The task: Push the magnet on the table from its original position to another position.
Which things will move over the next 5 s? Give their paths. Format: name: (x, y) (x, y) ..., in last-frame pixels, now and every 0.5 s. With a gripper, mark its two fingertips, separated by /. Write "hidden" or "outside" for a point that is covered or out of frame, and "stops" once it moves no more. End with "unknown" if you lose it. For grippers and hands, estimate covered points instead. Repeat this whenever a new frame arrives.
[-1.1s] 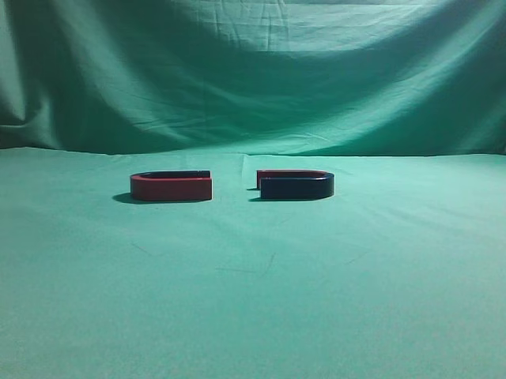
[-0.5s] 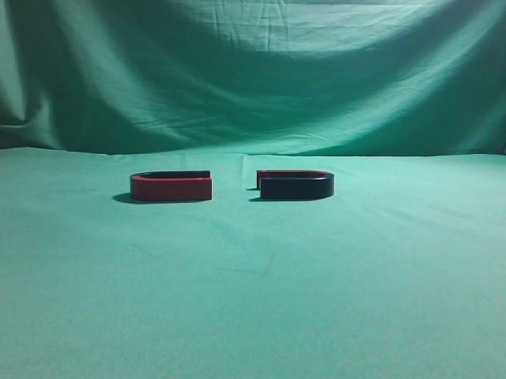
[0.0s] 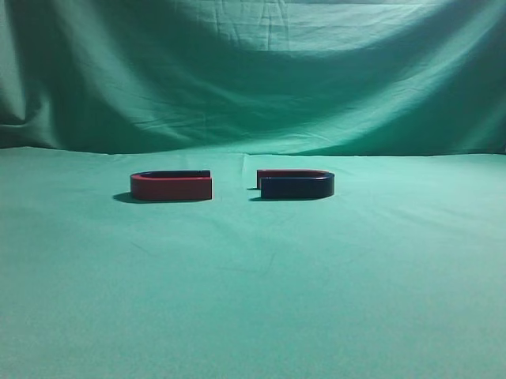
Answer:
red and blue horseshoe magnet: (296, 185) (296, 185) (296, 185) (296, 185) (296, 185) (282, 185) (266, 185) (254, 186) stops
robot's right gripper: outside outside outside (445, 52)/(445, 52) (359, 140)/(359, 140) (343, 184)/(343, 184) (308, 182)/(308, 182) (295, 174)/(295, 174) (296, 86)/(296, 86) outside outside

